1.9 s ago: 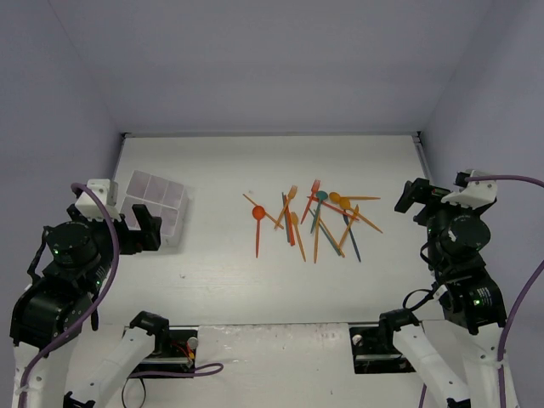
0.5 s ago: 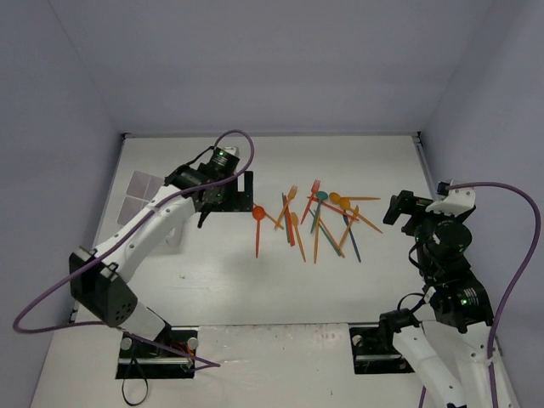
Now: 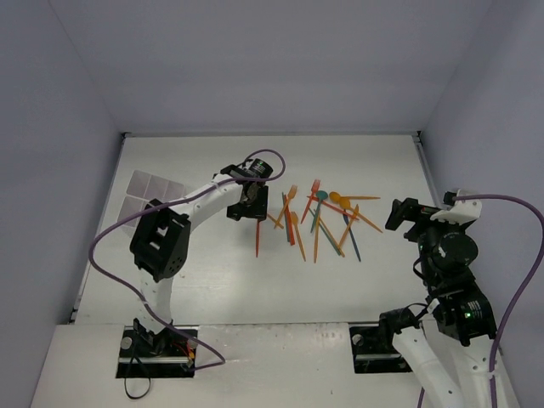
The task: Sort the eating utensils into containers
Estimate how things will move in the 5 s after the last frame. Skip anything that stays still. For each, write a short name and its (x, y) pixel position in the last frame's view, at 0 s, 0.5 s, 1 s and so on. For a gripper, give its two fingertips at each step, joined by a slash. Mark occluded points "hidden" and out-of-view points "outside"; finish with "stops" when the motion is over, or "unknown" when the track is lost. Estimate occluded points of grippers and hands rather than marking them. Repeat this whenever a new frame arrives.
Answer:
red-orange plastic spoon: (258, 229) (258, 229) (252, 227) hidden hidden hidden (183, 185) hidden hidden (183, 185) (183, 185)
robot's left gripper: (239, 220)/(258, 221) (250, 223)/(261, 224) (251, 221)/(254, 221) (212, 165)/(216, 165) (181, 160)/(185, 161) (178, 170)/(182, 171) (165, 175)/(189, 178) (179, 155)/(209, 155) (195, 213)/(224, 215) (192, 230)/(220, 233) (191, 233)/(218, 237)
robot's right gripper: (395, 200)/(435, 207) (397, 208)/(437, 216) (403, 214)/(444, 223) (407, 213)/(448, 223) (403, 212)/(444, 220) (402, 212)/(444, 220) (398, 210)/(439, 218) (375, 204)/(413, 210) (363, 213)/(393, 221) (361, 213)/(381, 217) (359, 217)/(376, 218)

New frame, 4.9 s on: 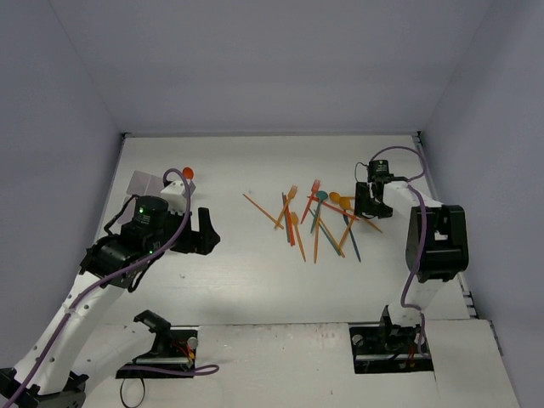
yellow-orange plastic spoon: (360, 214) (359, 212) (354, 209) (332, 205) (307, 211) (303, 213) (299, 214) (259, 196) (207, 178) (179, 174) (182, 180)
yellow-orange plastic spoon: (352, 198) (353, 188) stops
red-orange plastic knife: (333, 208) (333, 208) (326, 213) (321, 216) (321, 216) (321, 216) hidden hidden (321, 216) stops
robot's left gripper: (191, 232)/(218, 237) (190, 233)/(218, 238) (193, 230)/(220, 234) (213, 202)/(240, 203) (278, 192)/(303, 197) (293, 191)/(304, 193) (289, 190)/(293, 191) (271, 181)/(274, 182) (198, 152)/(201, 154) (178, 154)/(180, 156) (176, 151)/(182, 155)
robot's right gripper: (360, 216)/(377, 217) (356, 214)/(364, 213) (349, 221)/(351, 221) (338, 196)/(341, 196) (304, 210)/(306, 209) (298, 214)/(301, 213) (296, 215)/(299, 214) (283, 217)/(308, 207) (297, 214)/(324, 205) (301, 219)/(328, 210) (302, 221)/(330, 212)

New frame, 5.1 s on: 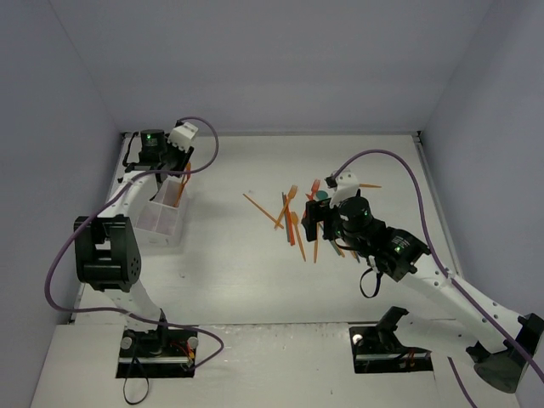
yellow-orange plastic spoon: (184, 183) (214, 173) (222, 173) (222, 173) (222, 173) (221, 185) (206, 162) (189, 160) (178, 168) hidden hidden
robot's left gripper: (176, 159)/(184, 165) (164, 148)/(184, 155) (199, 148)/(220, 158) (216, 164)/(233, 171) (221, 167)/(237, 172) (225, 178)/(228, 178) (211, 159)/(214, 160) (188, 157)/(191, 158) (173, 156)/(176, 156) (174, 171)/(177, 171) (171, 179)/(180, 179)
robot's right gripper: (303, 220)/(331, 212) (318, 195)/(350, 187) (315, 201)/(346, 193) (309, 217)/(337, 207) (310, 220)/(339, 212) (312, 223)/(341, 215) (315, 224)/(344, 215) (317, 224)/(346, 215) (318, 228)/(348, 218) (320, 231)/(349, 221) (321, 232)/(350, 223)

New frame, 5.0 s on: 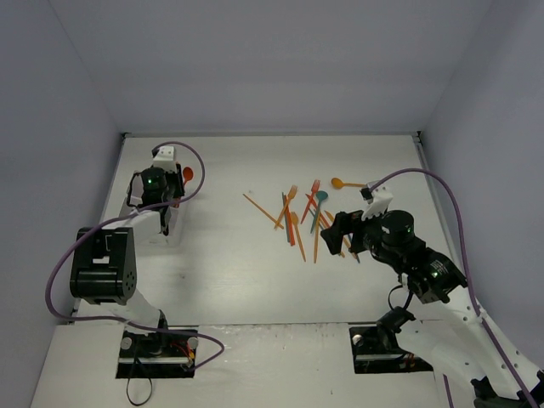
yellow-orange plastic spoon: (354, 184) (354, 184) (354, 184) (354, 184) (354, 184) (349, 194) (343, 196) (346, 178) (329, 168) (323, 183) (320, 191)
robot's left gripper: (171, 179)/(180, 179) (152, 165)/(175, 163) (158, 189)/(185, 187) (164, 221)/(190, 221) (168, 224)/(194, 223) (168, 225)/(194, 225) (168, 229)/(193, 228) (179, 212)/(203, 210) (246, 182)/(270, 184) (295, 178)/(314, 182) (302, 168)/(320, 174)
robot's right gripper: (321, 232)/(350, 223) (316, 212)/(347, 204) (339, 177)/(366, 177) (348, 183)/(373, 179) (345, 191)/(368, 185) (343, 202)/(357, 198) (342, 202)/(346, 201) (348, 193)/(350, 192) (328, 162)/(331, 161) (324, 194)/(326, 192) (318, 201)/(320, 199)

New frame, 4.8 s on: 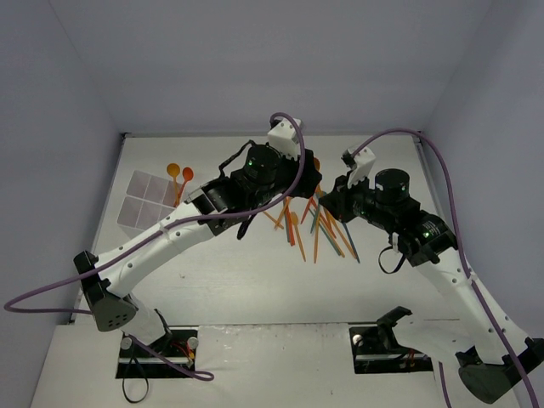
yellow-orange plastic spoon: (321, 190) (318, 194) (310, 197) (228, 181) (179, 178) (172, 180) (174, 182) (173, 184) (173, 184) hidden hidden
robot's left gripper: (302, 170)/(321, 176) (304, 167)/(312, 170) (306, 169)/(310, 170) (227, 154)/(231, 154) (157, 151)/(161, 151) (160, 152)/(164, 152) (165, 157)/(169, 158) (167, 166)/(173, 168) (155, 161)/(177, 161) (181, 190)/(207, 192) (176, 202)/(203, 203)
robot's right gripper: (320, 199)/(322, 198) (317, 202)/(319, 201) (304, 210)/(329, 195) (310, 217)/(340, 204) (310, 218)/(341, 207) (310, 219)/(341, 209) (309, 219)/(339, 210) (309, 219)/(340, 212) (308, 209)/(332, 209) (315, 205)/(326, 207) (320, 198)/(325, 199)

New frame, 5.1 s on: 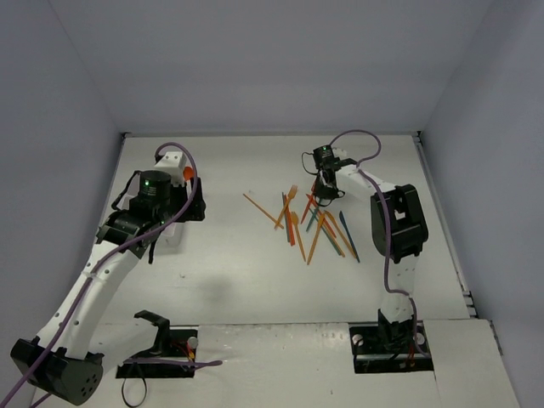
teal plastic spoon: (316, 210) (316, 209) (318, 209) (300, 201) (279, 194) (274, 200) (274, 200) (255, 197) (210, 181) (169, 173) (165, 173)
robot's left gripper: (177, 204)/(204, 204) (179, 206)/(205, 207) (182, 207)/(208, 208) (199, 183)/(224, 185) (233, 170)/(254, 169) (253, 171)/(270, 168) (264, 176)/(271, 174) (269, 177)/(272, 176) (213, 159)/(216, 158) (164, 153)/(168, 151) (160, 152)/(163, 150)
robot's right gripper: (320, 198)/(325, 199) (316, 197)/(326, 200) (320, 201)/(323, 202) (304, 180)/(307, 180) (272, 187)/(275, 186) (267, 191)/(269, 189) (267, 191)/(269, 189) (263, 197)/(274, 189) (273, 198)/(301, 184) (292, 197)/(321, 190) (296, 199)/(326, 193)

